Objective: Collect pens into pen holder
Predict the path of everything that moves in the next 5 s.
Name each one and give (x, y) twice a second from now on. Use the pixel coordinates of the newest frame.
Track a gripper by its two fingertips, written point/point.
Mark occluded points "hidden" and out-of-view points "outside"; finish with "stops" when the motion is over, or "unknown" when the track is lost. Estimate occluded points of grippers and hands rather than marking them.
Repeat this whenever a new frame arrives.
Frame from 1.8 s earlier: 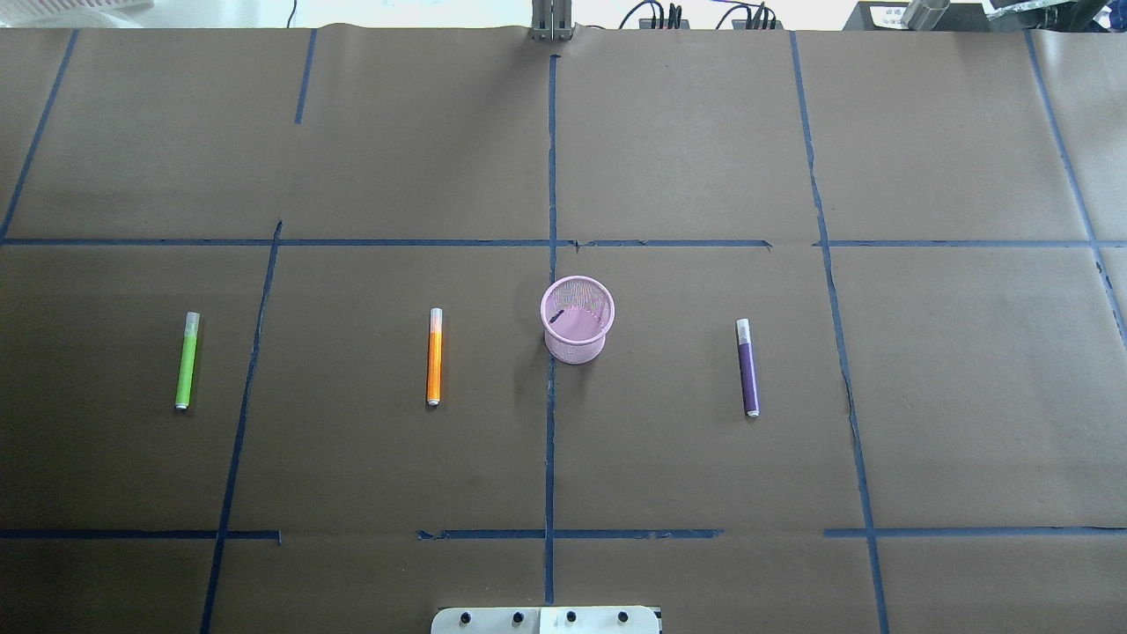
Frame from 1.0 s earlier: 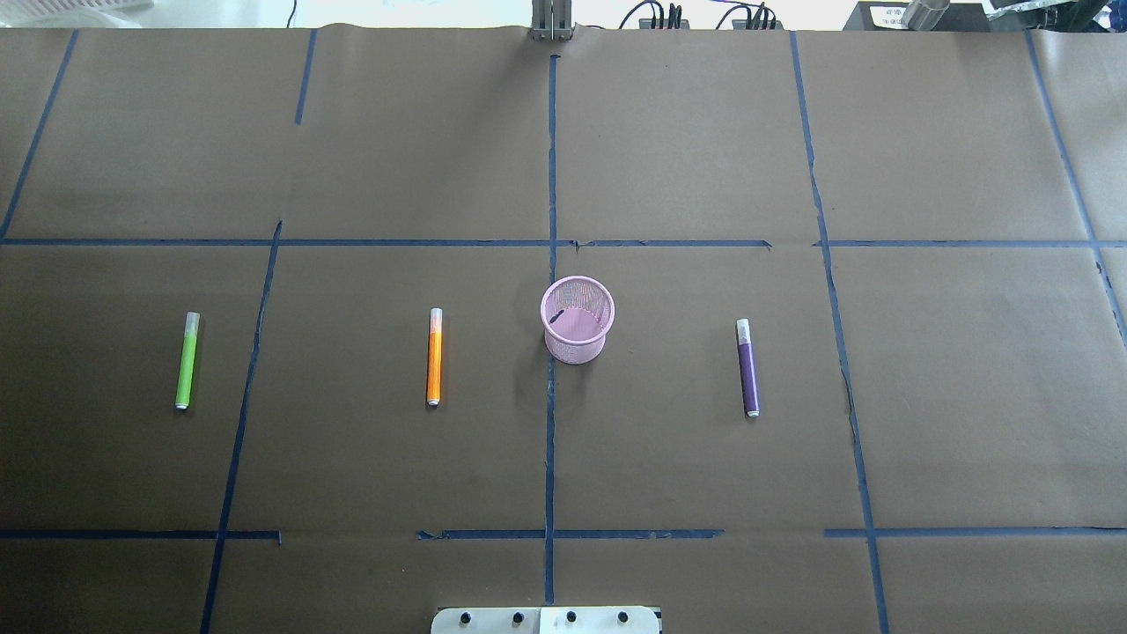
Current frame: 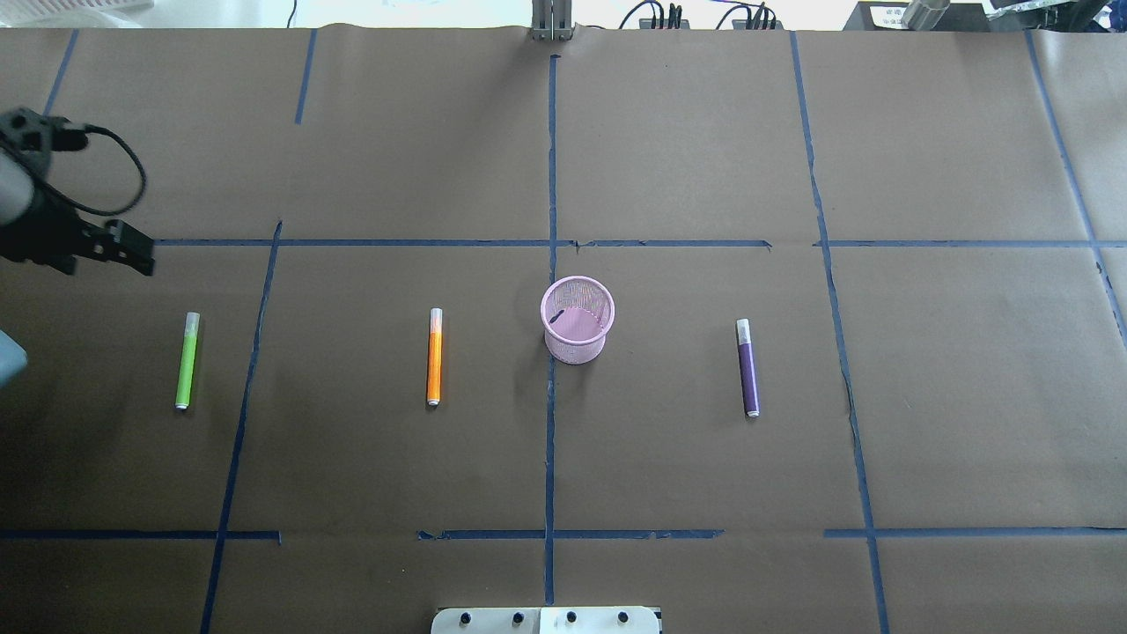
green pen: (187, 361) (187, 361) (187, 361) (187, 361) (187, 361) (187, 361) (210, 340) (280, 278) (350, 215) (500, 222) (578, 236)
robot's left gripper: (72, 266)/(145, 268) (141, 307)/(207, 303) (155, 325)/(219, 323) (165, 332)/(215, 330) (176, 334)/(209, 333) (183, 334)/(202, 334) (192, 328)/(204, 328) (241, 256)/(254, 257) (356, 182)/(368, 183) (492, 186)/(505, 187) (567, 205)/(581, 205)

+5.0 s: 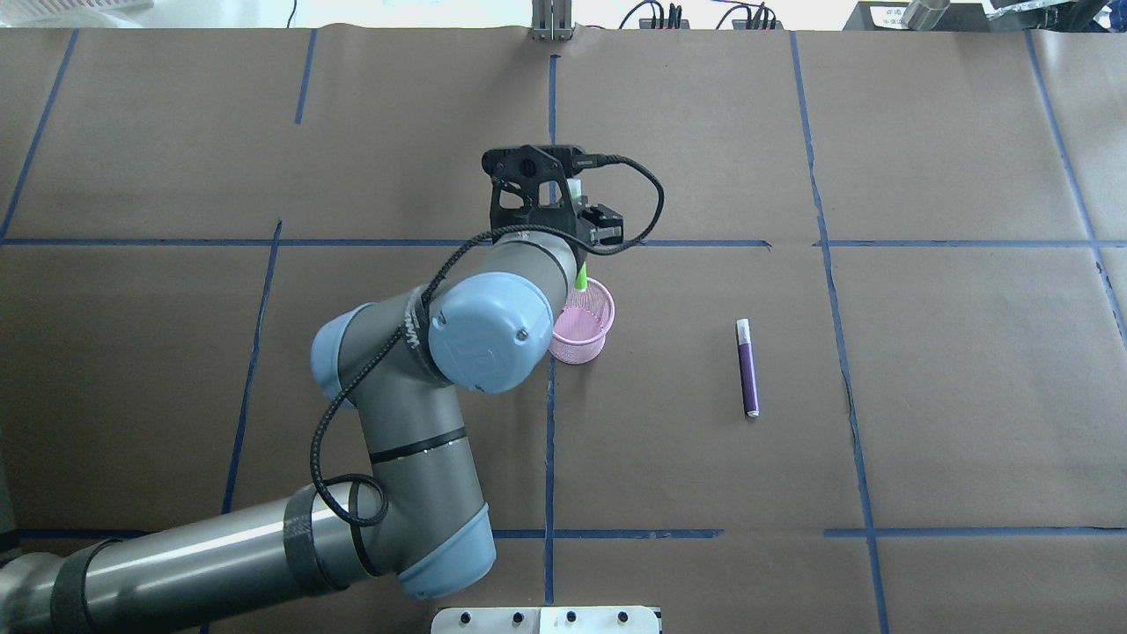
green pen: (578, 236) (590, 291) (584, 301) (579, 309) stops
robot's left gripper: (567, 205)/(581, 205) (581, 254)/(594, 255) (569, 258)/(610, 260) (506, 252)/(581, 257) (373, 259)/(447, 276) (308, 249)/(378, 273) stops

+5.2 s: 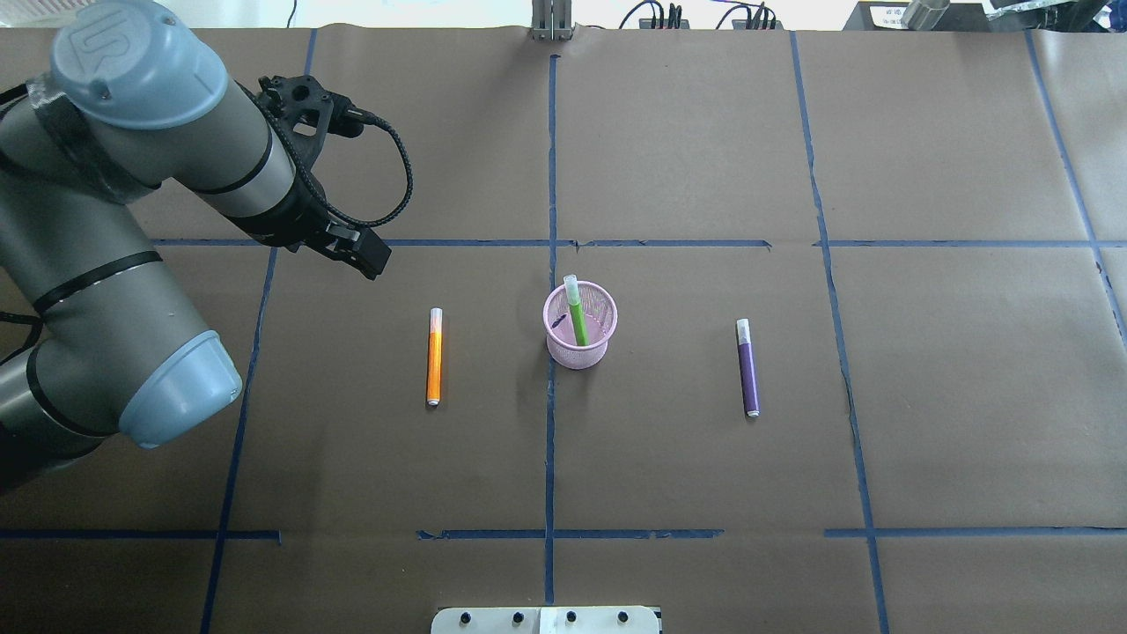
yellow pen: hidden hidden (1034, 170) (873, 152) (732, 176) (634, 223) (603, 272) (586, 307) (594, 313) stops
robot's left gripper: (302, 246)/(373, 271) (301, 246)/(372, 271) (302, 247)/(373, 271) (301, 247)/(373, 271) (296, 244)/(366, 267) (290, 240)/(361, 262) (289, 238)/(360, 260) (290, 238)/(360, 260) (290, 238)/(361, 260) (295, 243)/(366, 263) (326, 276)/(397, 285)
robot's right gripper: outside outside (1019, 143)/(1028, 138) (858, 126)/(869, 123) (708, 160)/(721, 159) (616, 204)/(629, 204) (585, 245)/(599, 245) (581, 276)/(594, 275) (565, 281)/(605, 279) (559, 278)/(631, 276) (644, 228)/(718, 226)

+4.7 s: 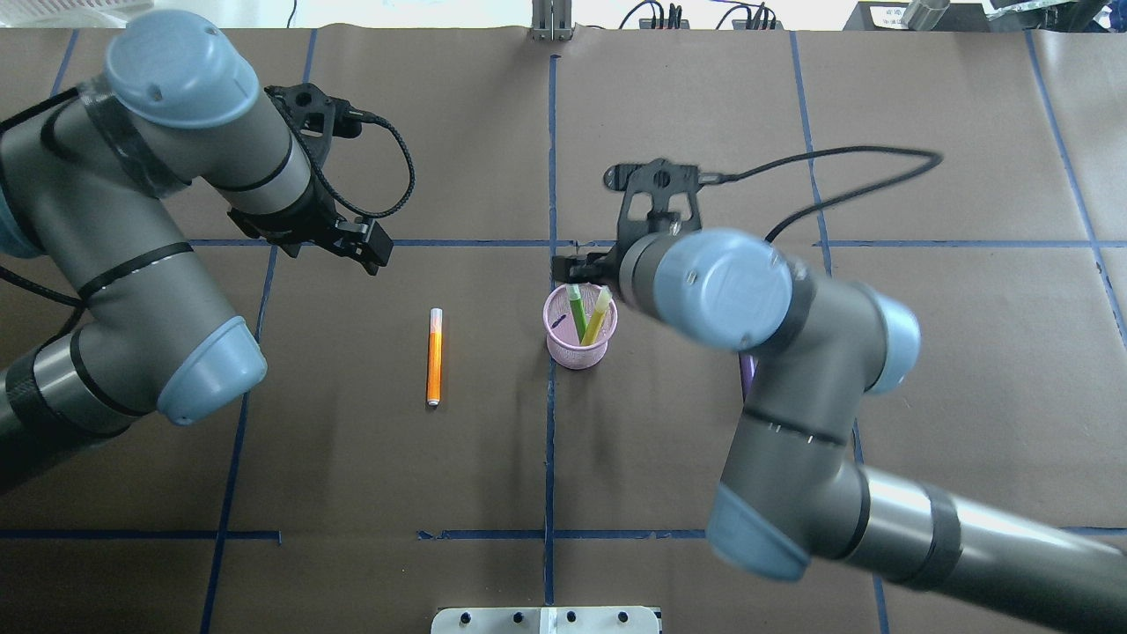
orange pen: (435, 358) (435, 358) (435, 358) (435, 358) (435, 358) (435, 358) (435, 358) (437, 350) (474, 293) (524, 239) (570, 236)
robot's left gripper: (301, 252)/(373, 268) (345, 286)/(415, 291) (391, 314)/(450, 318) (407, 327)/(454, 330) (413, 330)/(450, 332) (422, 332)/(441, 333) (424, 338)/(442, 339) (431, 337)/(442, 337) (452, 272)/(464, 272) (529, 208)/(542, 206) (556, 216)/(569, 212)
robot's right gripper: (577, 265)/(649, 264) (686, 209)/(761, 204) (800, 193)/(872, 180) (824, 198)/(895, 184) stops

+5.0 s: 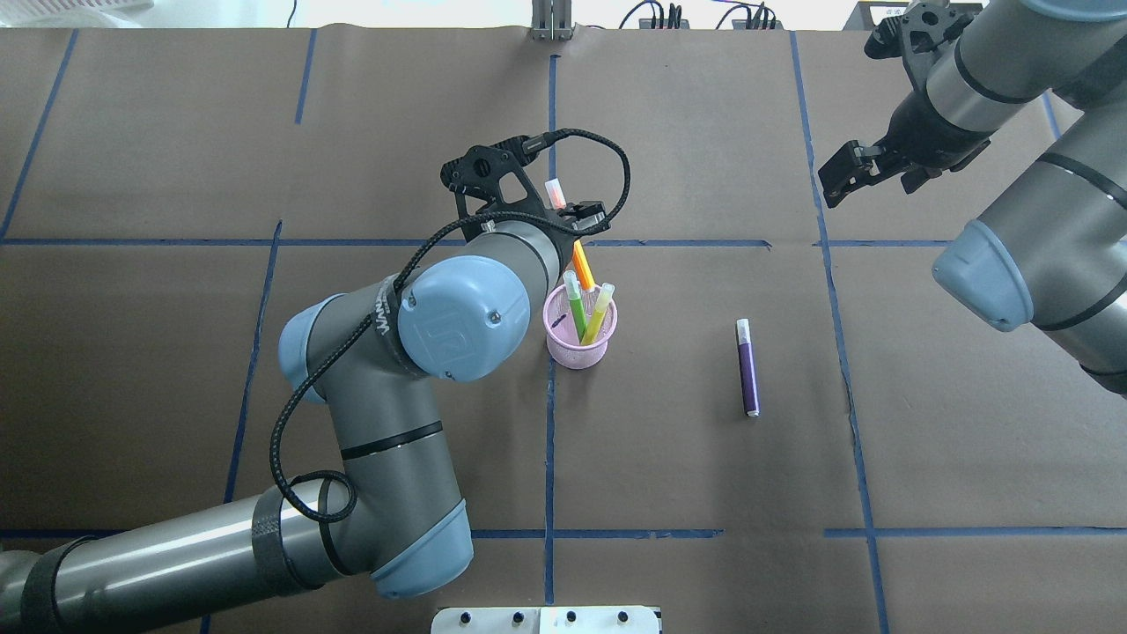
orange pen: (570, 236) (570, 258) (569, 281) (569, 298) (569, 303) stops
robot's left gripper: (556, 216)/(569, 212) (554, 245)/(567, 242) (558, 271)/(571, 267) (552, 273)/(578, 268) (524, 274)/(595, 267) (431, 255)/(502, 263) (366, 252)/(434, 265) (357, 253)/(425, 267) stops
robot's right gripper: (830, 203)/(901, 189) (831, 204)/(902, 191) (832, 205)/(903, 191) (831, 205)/(902, 192) (824, 211)/(895, 198) (777, 240)/(847, 238) (745, 294)/(811, 292) (734, 343)/(791, 337) (729, 364)/(779, 358) (739, 366)/(765, 363) (739, 353)/(751, 351)

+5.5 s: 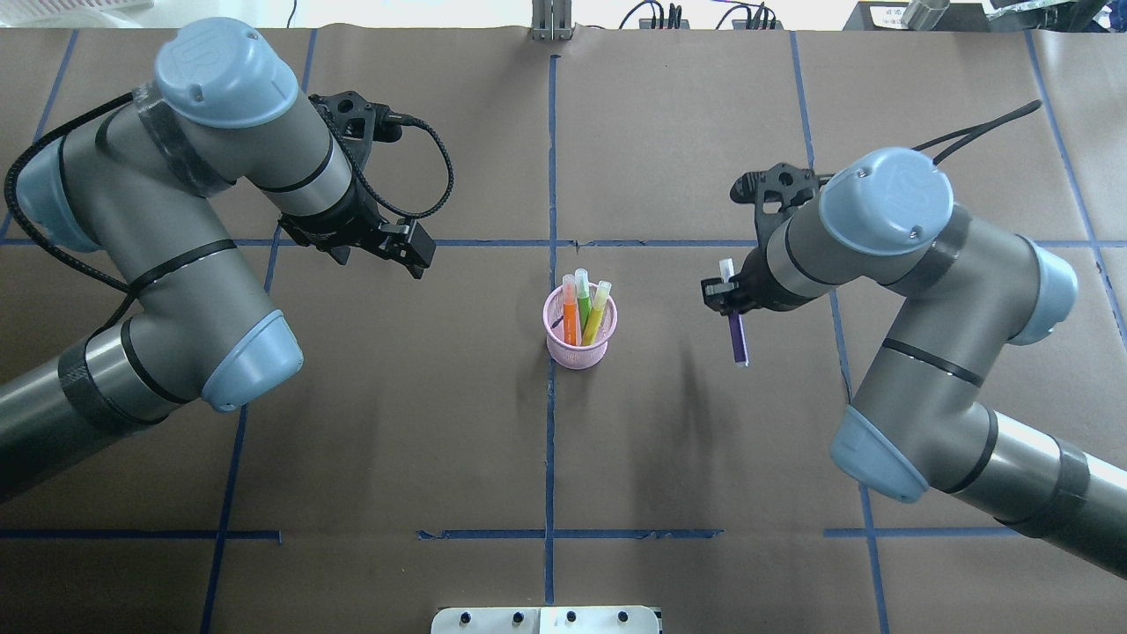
purple pen: (734, 312) (662, 238) (613, 251) (599, 267) (593, 271) hidden (586, 317) stops
robot's left gripper: (350, 261)/(418, 273) (349, 263)/(417, 276) (350, 263)/(418, 276) (350, 263)/(418, 276) (351, 263)/(419, 276) (352, 263)/(420, 276) (346, 259)/(414, 272) (296, 227)/(366, 237) (145, 176)/(214, 194) outside outside
robot's right gripper: (716, 281)/(730, 281) (655, 232)/(669, 235) (604, 245)/(618, 248) (597, 254)/(610, 257) (580, 256)/(605, 262) (553, 262)/(621, 276) (614, 235)/(688, 248) (769, 194)/(844, 188) (994, 200)/(1060, 177) outside outside

